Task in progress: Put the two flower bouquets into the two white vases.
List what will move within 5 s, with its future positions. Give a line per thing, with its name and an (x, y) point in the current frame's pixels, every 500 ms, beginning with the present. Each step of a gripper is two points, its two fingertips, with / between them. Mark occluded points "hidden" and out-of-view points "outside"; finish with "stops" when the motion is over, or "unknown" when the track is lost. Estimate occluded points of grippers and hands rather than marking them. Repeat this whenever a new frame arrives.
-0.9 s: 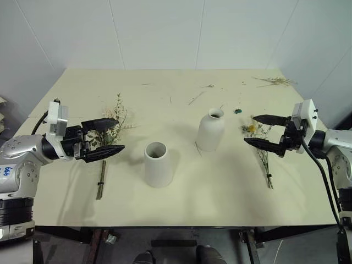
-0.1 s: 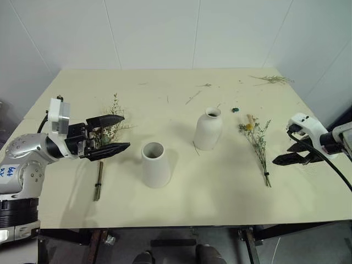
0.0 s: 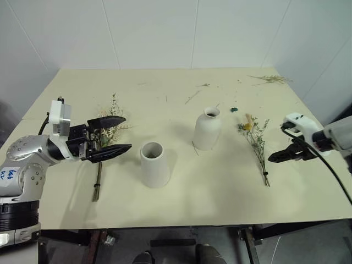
small bouquet with yellow flower: (259, 145) (251, 143) (243, 141) (266, 57) (238, 33) (220, 49) (209, 89) (209, 99) (209, 99) (210, 99) (212, 99)
large bouquet with pink roses: (106, 141) (106, 141) (106, 141) (106, 141) (106, 141) (106, 141) (106, 141) (106, 141) (106, 141) (104, 118) (101, 81)
left gripper: (127, 119)/(132, 145) (122, 118)/(130, 144) (118, 117)/(127, 144) (120, 105)/(131, 129) (128, 103)/(139, 125) (130, 102)/(141, 123) (124, 101)/(137, 122) (97, 130)/(109, 143) (107, 164)/(115, 168) (115, 151)/(121, 153) (117, 121)/(121, 123)
right gripper: (278, 155)/(268, 160) (267, 154)/(260, 158) (256, 154)/(253, 157) (259, 84)/(256, 87) (228, 64)/(224, 67) (215, 86)/(211, 89) (225, 94)/(210, 108) (249, 108)/(239, 132) (245, 127)/(246, 158) (237, 132)/(241, 165) (232, 130)/(235, 164)

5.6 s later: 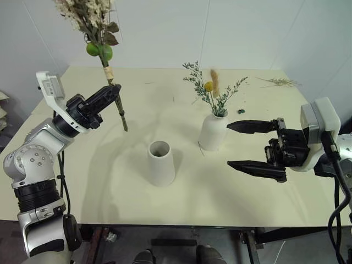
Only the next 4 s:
large bouquet with pink roses: (98, 36) (119, 42) (133, 52) (124, 61) (114, 69) (129, 88) (194, 113) (177, 104) (187, 104)
left gripper: (119, 85)/(122, 87) (140, 93)/(143, 95) (153, 103)/(157, 107) (154, 105)/(159, 119) (154, 107)/(161, 131) (161, 113)/(171, 141) (146, 113)/(146, 142) (116, 129)/(115, 155) (118, 134)/(117, 162)
right gripper: (226, 127)/(227, 163) (227, 128)/(225, 161) (227, 128)/(223, 158) (227, 126)/(221, 155) (226, 124)/(219, 153) (227, 124)/(218, 151) (229, 125)/(219, 153) (244, 130)/(240, 160) (251, 137)/(247, 167)

